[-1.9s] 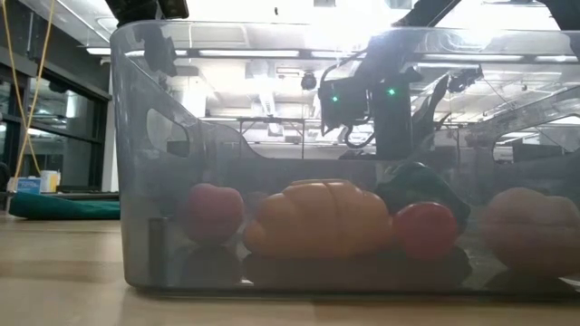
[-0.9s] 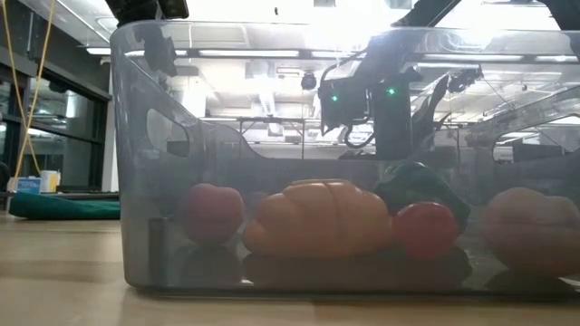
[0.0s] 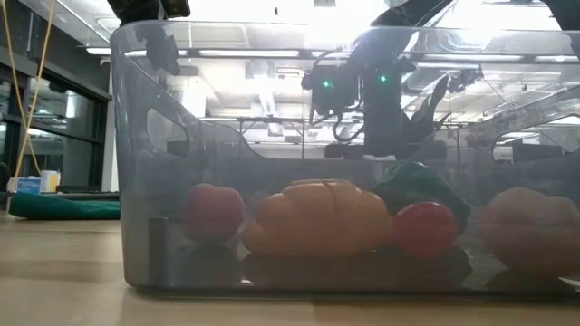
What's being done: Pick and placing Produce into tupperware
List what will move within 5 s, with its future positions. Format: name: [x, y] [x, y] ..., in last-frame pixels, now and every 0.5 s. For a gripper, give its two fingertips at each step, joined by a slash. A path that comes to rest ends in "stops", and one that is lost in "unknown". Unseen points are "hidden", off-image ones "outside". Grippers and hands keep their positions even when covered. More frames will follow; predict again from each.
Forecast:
large red tomato: hidden hidden hidden hidden hidden hidden [331, 101] [325, 61] hidden hidden hidden
robot's right gripper: [369, 199]/[399, 201] [341, 197]/[372, 204] [305, 178]/[334, 191] [302, 176]/[330, 190] [298, 174]/[326, 189] [306, 171]/[335, 185] [313, 124]/[340, 140] [313, 59]/[338, 82] outside/[321, 21] outside outside

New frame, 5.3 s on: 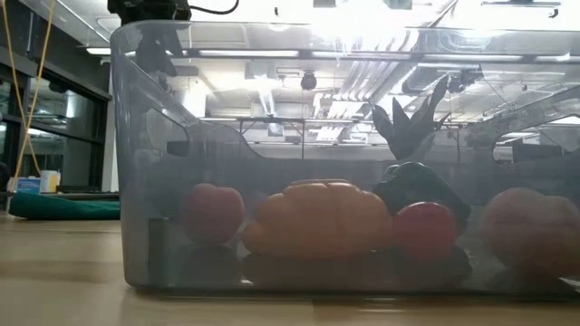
large red tomato: hidden hidden hidden hidden hidden hidden [299, 60] [292, 70] [281, 88] [279, 102] [281, 116]
robot's right gripper: outside outside outside outside/[354, 17] outside [378, 6]/[366, 47] [320, 38]/[319, 82] [274, 56]/[294, 99] [274, 93]/[302, 128] [267, 103]/[301, 138] [272, 122]/[305, 153]

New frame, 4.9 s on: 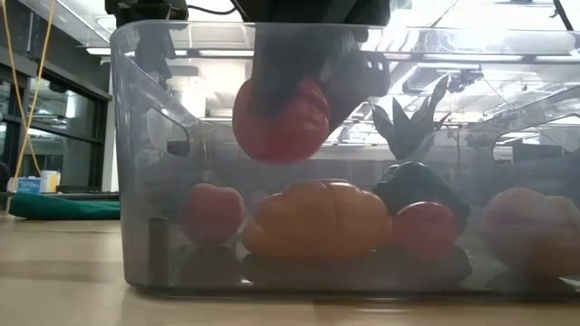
large red tomato: [281, 116] [281, 115] [279, 130] [274, 193] stops
pink peach: [213, 214] [213, 214] [211, 214] [207, 218] [215, 223] [223, 226] stops
toy croissant: [319, 220] [319, 220] [321, 221] [331, 225] stops
small red tomato: [425, 231] [425, 231] [429, 231] [443, 232] stops
robot's left gripper: [170, 76]/[173, 60] [170, 76]/[173, 60] [170, 76]/[173, 60] [171, 76]/[173, 60] [170, 76]/[172, 60] [163, 68]/[155, 51] [164, 68]/[154, 52] [166, 72]/[157, 57] stops
robot's right gripper: [269, 122]/[304, 153] [274, 119]/[305, 153] [269, 117]/[304, 154] [271, 115]/[307, 155] [268, 17]/[292, 76] [290, 86]/[314, 102] [264, 105]/[299, 121] [269, 147]/[306, 158] [275, 171]/[308, 178] [270, 182]/[301, 189] [274, 189]/[304, 194]

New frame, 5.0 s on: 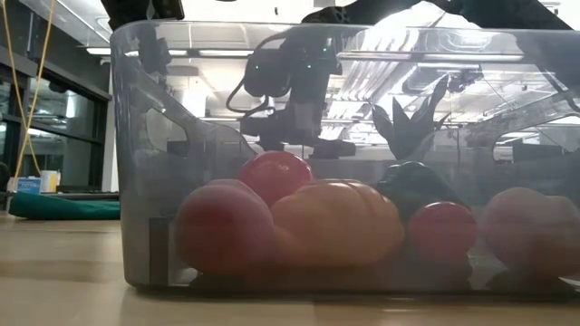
robot's right gripper: [274, 189]/[304, 194] [275, 189]/[299, 193] [275, 191]/[299, 196] [275, 205]/[300, 209] [275, 209]/[296, 213] [277, 210]/[292, 212] [280, 210]/[289, 212] [278, 184]/[288, 187] [269, 144]/[279, 150] [247, 64]/[257, 75] outside/[252, 2]

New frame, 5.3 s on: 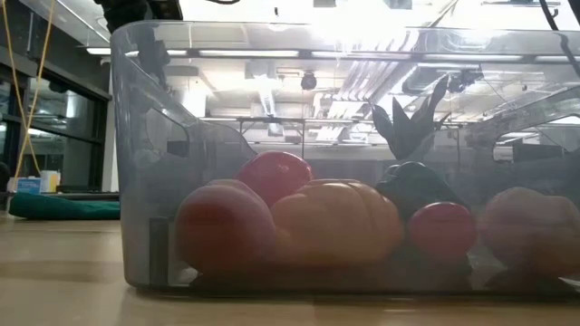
red strawberry: hidden hidden hidden [330, 2] [279, 46] [223, 101] [202, 155] [181, 209] [172, 231] stops
robot's left gripper: [162, 77]/[155, 64] [162, 77]/[157, 63] [165, 76]/[164, 61] [168, 75]/[167, 60] [162, 77]/[160, 62] [150, 81]/[147, 65] [148, 81]/[144, 66] [147, 81]/[144, 66] [148, 81]/[144, 66] [148, 81]/[144, 66] [184, 60]/[175, 44]
robot's right gripper: outside outside outside outside [278, 49]/[289, 65] [227, 98]/[242, 111] [229, 147]/[244, 156] [215, 148]/[245, 162] [234, 73]/[258, 95] [289, 17]/[307, 39] [324, 23]/[337, 34]

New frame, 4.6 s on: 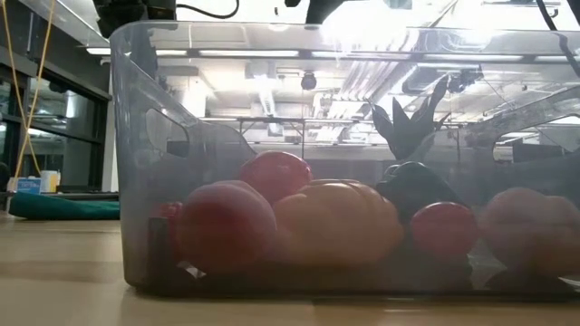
robot's left gripper: [149, 81]/[145, 66] [194, 57]/[184, 42] [211, 90]/[198, 79] [239, 97]/[230, 88] [259, 122]/[252, 114] [262, 124]/[256, 115] [258, 128]/[249, 124] [256, 163]/[247, 163] [265, 168]/[256, 168] [267, 176]/[262, 176] [262, 188]/[256, 186]
robot's right gripper: [296, 13]/[313, 34] [323, 17]/[337, 28] outside outside outside outside [448, 21]/[449, 43] [428, 17]/[429, 40] [426, 16]/[427, 38] [423, 18]/[424, 40] [421, 18]/[423, 39]

